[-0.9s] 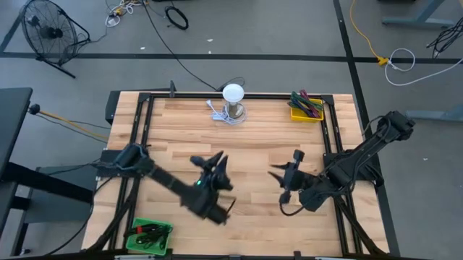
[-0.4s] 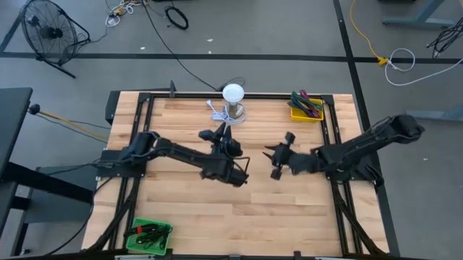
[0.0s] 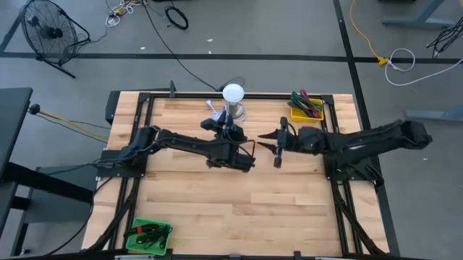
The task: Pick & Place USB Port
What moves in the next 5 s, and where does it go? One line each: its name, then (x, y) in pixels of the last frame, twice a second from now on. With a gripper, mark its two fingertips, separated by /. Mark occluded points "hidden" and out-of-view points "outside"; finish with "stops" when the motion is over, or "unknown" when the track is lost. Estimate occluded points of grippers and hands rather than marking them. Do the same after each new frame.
robot's left gripper: (224, 111)/(229, 113) (236, 105)/(239, 107) (257, 116)/(258, 118) (268, 115)/(269, 117) (253, 112)/(253, 114) (218, 119)/(218, 122) (187, 130)/(187, 132) (180, 132)/(181, 134) (176, 128)/(177, 130) (175, 129)/(176, 131) (174, 125)/(175, 127)
robot's right gripper: (257, 142)/(258, 137) (258, 134)/(258, 129) (263, 129)/(264, 124) (269, 128)/(270, 123) (271, 131)/(272, 126) (277, 143)/(276, 138) (279, 142)/(278, 137) (280, 139)/(280, 136) (282, 137)/(283, 134) (282, 140)/(283, 136) (291, 134)/(293, 130)

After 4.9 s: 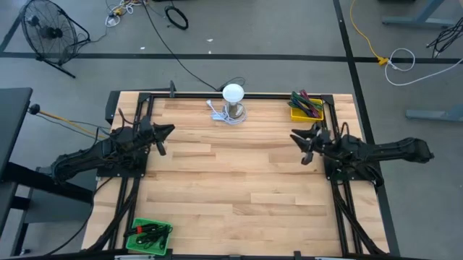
robot's left gripper: (174, 125)/(175, 127) (171, 123)/(172, 125) (175, 132)/(176, 134) (179, 130)/(180, 132) (181, 138)/(181, 139) (182, 145)/(182, 147) (182, 153)/(182, 155) stops
robot's right gripper: (289, 135)/(290, 131) (298, 132)/(300, 127) (296, 136)/(297, 132) (295, 137)/(297, 133) (292, 147)/(293, 142) (291, 158)/(291, 153) stops

